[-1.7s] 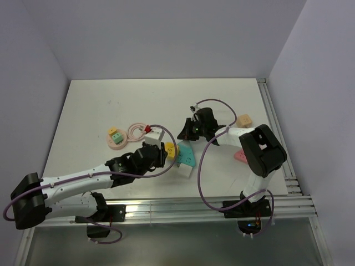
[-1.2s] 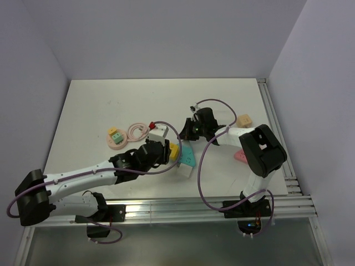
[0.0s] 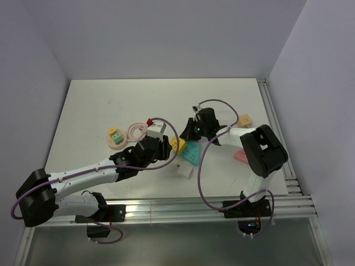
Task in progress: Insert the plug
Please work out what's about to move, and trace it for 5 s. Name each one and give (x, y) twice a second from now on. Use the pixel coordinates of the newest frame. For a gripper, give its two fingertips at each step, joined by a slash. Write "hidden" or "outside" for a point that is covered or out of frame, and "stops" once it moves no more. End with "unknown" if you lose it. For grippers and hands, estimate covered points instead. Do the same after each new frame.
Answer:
robot's left gripper: (164, 144)/(171, 146) (163, 140)/(174, 144) (167, 138)/(178, 142) (168, 138)/(179, 143) (167, 130)/(178, 136) (173, 139)/(181, 143) (170, 123)/(179, 128) (177, 138)/(184, 141) (169, 131)/(181, 137) (153, 142)/(169, 146) (151, 148)/(166, 149)
robot's right gripper: (180, 137)/(180, 137) (189, 129)/(198, 131) (192, 135)/(203, 139) (190, 136)/(200, 139) (189, 136)/(198, 139) (189, 137)/(198, 140) (189, 137)/(198, 140) (189, 137)/(198, 139) (189, 137)/(198, 140) (192, 132)/(205, 139) (190, 142)/(201, 151)

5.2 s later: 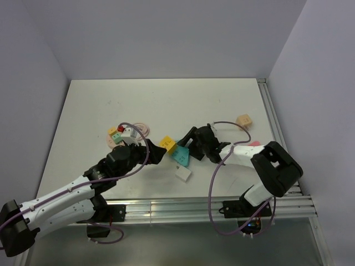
yellow cube adapter: (168, 145) (156, 145) (156, 145) (156, 146) (156, 146) (156, 146) (155, 146) (155, 146) (155, 146) (155, 146) hidden
teal triangular power strip: (180, 154) (169, 153) stops
white plug: (183, 173) (182, 176) (182, 176) hidden hidden hidden hidden hidden hidden (166, 151) hidden
robot's left gripper: (150, 147)/(165, 149) (150, 150)/(165, 151) (147, 149)/(163, 149) (139, 142)/(156, 139) (139, 143)/(156, 140) (138, 144)/(155, 142) (134, 141)/(150, 139) (146, 146)/(160, 142) (145, 144)/(156, 136) (146, 149)/(156, 139) (153, 149)/(162, 140)
robot's right gripper: (178, 143)/(189, 152) (175, 140)/(188, 145) (175, 170)/(188, 164) (173, 179)/(186, 167) (175, 182)/(186, 167) (178, 182)/(184, 174) (166, 176)/(175, 168) (163, 162)/(173, 155) (163, 156)/(173, 149) (165, 156)/(174, 149) (158, 153)/(167, 146)

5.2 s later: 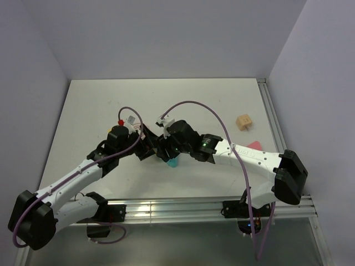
robot's left gripper: (157, 151)/(166, 142) (162, 146)/(165, 143) (159, 145)/(161, 141) (160, 142)/(161, 137) (160, 143)/(161, 138) (161, 142)/(161, 137) (160, 146)/(161, 138) (146, 149)/(154, 136) (140, 150)/(151, 139) (142, 151)/(151, 143) (139, 152)/(147, 143)
robot's right gripper: (157, 154)/(166, 146) (157, 154)/(166, 147) (160, 154)/(173, 143) (159, 150)/(173, 139) (159, 148)/(170, 138) (158, 150)/(167, 142) (158, 151)/(167, 144) (165, 150)/(175, 142) (171, 165)/(179, 155) (167, 164)/(174, 154) (167, 165)/(174, 155)

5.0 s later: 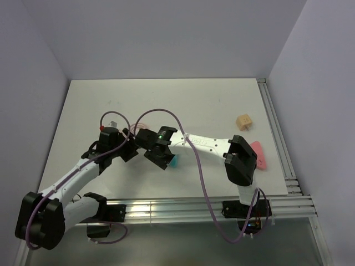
white plug: hidden hidden hidden hidden (170, 158) (170, 158) (170, 158) (170, 157) hidden (185, 124) (187, 124)
robot's left gripper: (137, 152)/(145, 143) (132, 159)/(138, 149) (132, 157)/(137, 147) (133, 158)/(138, 148) (133, 158)/(139, 148) (134, 157)/(139, 147) (134, 157)/(139, 147) (134, 157)/(139, 147) (135, 155)/(143, 143) (142, 147)/(156, 141) (143, 145)/(160, 143)
robot's right gripper: (167, 165)/(174, 155) (170, 166)/(176, 155) (169, 163)/(175, 153) (172, 163)/(177, 152) (169, 160)/(175, 149) (169, 161)/(175, 150) (170, 161)/(175, 149) (171, 160)/(176, 149) (179, 130)/(189, 123) (185, 129)/(196, 125) (186, 128)/(197, 125)

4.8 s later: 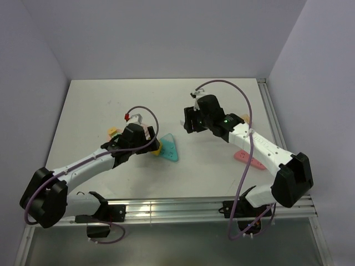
yellow cube adapter: (154, 147) (164, 147) (175, 146) (179, 144) (179, 138) (176, 135) stops
teal triangular power strip: (167, 149) (177, 151) (186, 154) (189, 154) (187, 148) (186, 146) stops
white plug: (186, 123) (191, 127) (195, 131) (201, 131) (204, 132) (203, 135) (197, 137) (196, 139) (194, 142) stops
robot's left gripper: (142, 147)/(159, 144) (146, 145)/(161, 145) (165, 144)/(177, 148) (173, 140)/(180, 150) (172, 125)/(178, 141) (179, 125)/(184, 146) (180, 123)/(186, 142) (187, 124)/(191, 144) (191, 130)/(193, 148) (194, 136)/(194, 142) (194, 135)/(195, 142)
robot's right gripper: (185, 126)/(196, 123) (187, 134)/(198, 131) (193, 135)/(203, 132) (202, 135)/(213, 135) (204, 134)/(215, 134) (199, 137)/(209, 138) (195, 139)/(204, 139) (192, 141)/(201, 142) stops

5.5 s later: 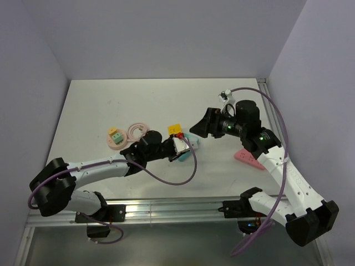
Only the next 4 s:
white plug: (192, 144) (185, 147) (183, 145) (180, 139) (179, 135) (182, 140) (181, 140) (177, 146) (171, 154)
robot's left gripper: (188, 144)/(190, 150) (178, 147)/(181, 153) (181, 146)/(185, 151) (178, 135)/(182, 139) (177, 135)/(180, 138) (180, 139)/(182, 142) (180, 139)/(182, 142) (171, 137)/(174, 143) (168, 138)/(172, 151)
robot's right gripper: (190, 129)/(201, 129) (193, 132)/(199, 133) (188, 138)/(194, 138) (190, 146)/(196, 143) (191, 147)/(194, 139) (184, 146)/(186, 138) (183, 147)/(183, 143) (178, 155)/(178, 150) (173, 156)/(173, 150)

